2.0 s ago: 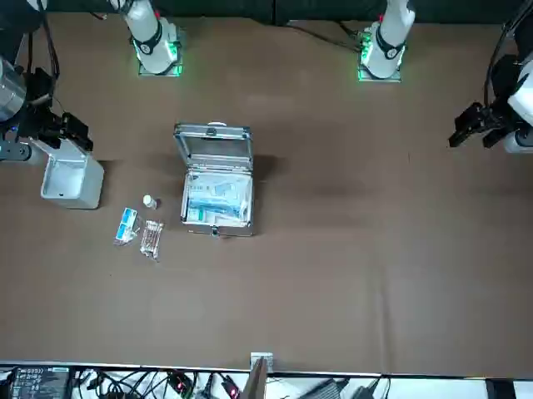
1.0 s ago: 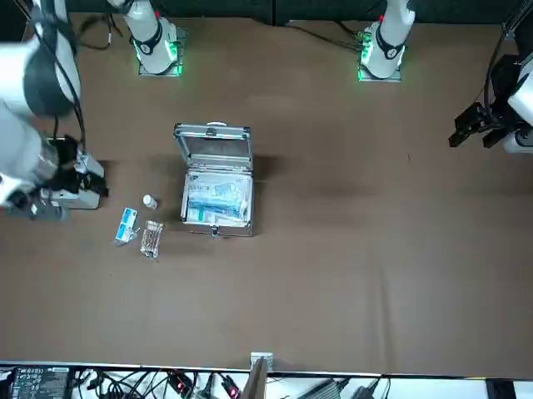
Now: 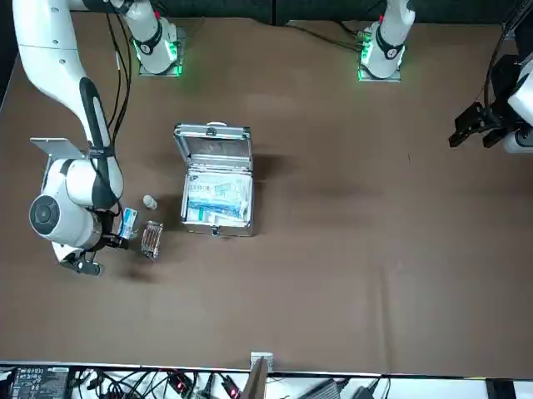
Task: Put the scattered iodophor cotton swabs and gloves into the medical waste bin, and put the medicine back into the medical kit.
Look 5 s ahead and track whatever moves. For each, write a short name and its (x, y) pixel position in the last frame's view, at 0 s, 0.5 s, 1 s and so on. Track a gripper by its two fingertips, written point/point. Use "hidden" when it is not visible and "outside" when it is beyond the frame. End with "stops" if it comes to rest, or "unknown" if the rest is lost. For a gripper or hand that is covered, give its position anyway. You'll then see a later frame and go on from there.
left gripper: (129, 247)/(126, 241) (127, 245)/(124, 241) (118, 245)/(116, 240) (102, 241)/(99, 235) (107, 237)/(105, 232) (114, 235)/(112, 230) (120, 237)/(118, 232) (125, 239)/(122, 234) (132, 242)/(130, 237) (130, 240)/(128, 237) (122, 239)/(120, 235)

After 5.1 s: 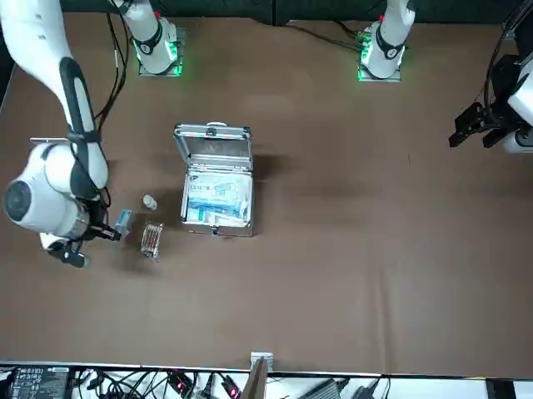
blue and white packet in clear wrapper: (122, 225) (92, 199) (56, 176) (57, 173) hidden hidden hidden hidden hidden hidden hidden
left gripper: (121, 239)/(119, 235) (90, 214)/(88, 211) (55, 191)/(55, 188) (59, 187)/(57, 185) (67, 190)/(60, 191) (108, 210)/(102, 206) (142, 228)/(139, 218) (150, 240)/(147, 226) (157, 247)/(153, 231) (159, 248)/(155, 233) (158, 247)/(155, 237)

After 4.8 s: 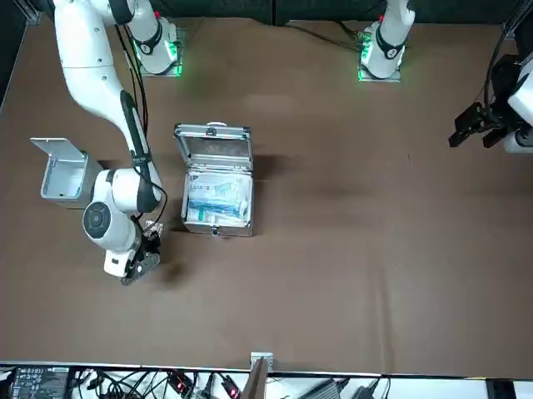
clear pack of iodophor cotton swabs: (152, 239) (150, 239) (123, 229) (97, 219) (68, 202) (52, 180) (55, 173) (67, 188) (69, 191) hidden hidden
left gripper: (159, 248)/(156, 236) (157, 245)/(155, 240) (124, 237)/(123, 232) (92, 228)/(91, 224) (60, 212)/(59, 208) (44, 190)/(43, 185) (45, 178)/(42, 176) (57, 176)/(46, 184) (71, 178)/(50, 193) (112, 190)/(89, 203) (142, 198)/(119, 205)

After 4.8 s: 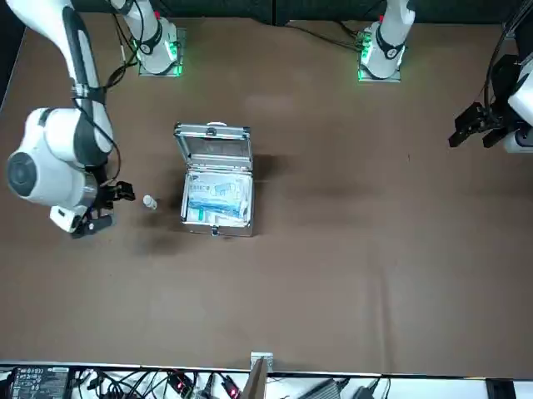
small white medicine bottle: (150, 202) (150, 202) (150, 202) (150, 202) (150, 203) (146, 209) (157, 212) (188, 211) (212, 206) (217, 209) (218, 215)
left gripper: (135, 198)/(112, 205) (155, 199)/(133, 204) (158, 199)/(138, 203) (157, 200)/(140, 203) (155, 202)/(144, 203) (151, 208)/(139, 208) (162, 212)/(150, 210) (192, 211)/(182, 208) (216, 207)/(207, 204) (222, 210)/(212, 206) (223, 217)/(213, 213)

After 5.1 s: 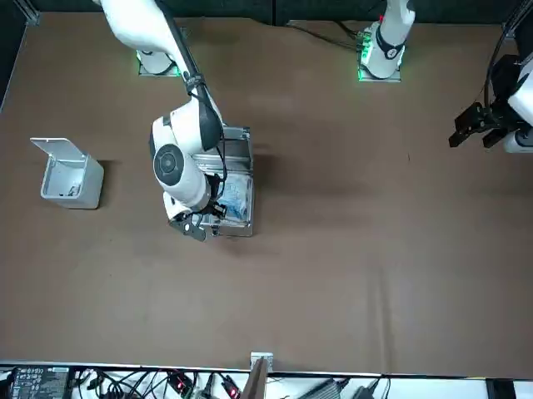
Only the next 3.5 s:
left gripper: (223, 218)/(213, 214) (225, 221)/(212, 216) (228, 220)/(207, 213) (209, 207)/(183, 199) (158, 188)/(128, 185) (109, 168)/(75, 166) (89, 144)/(55, 142) (82, 132)/(47, 130)

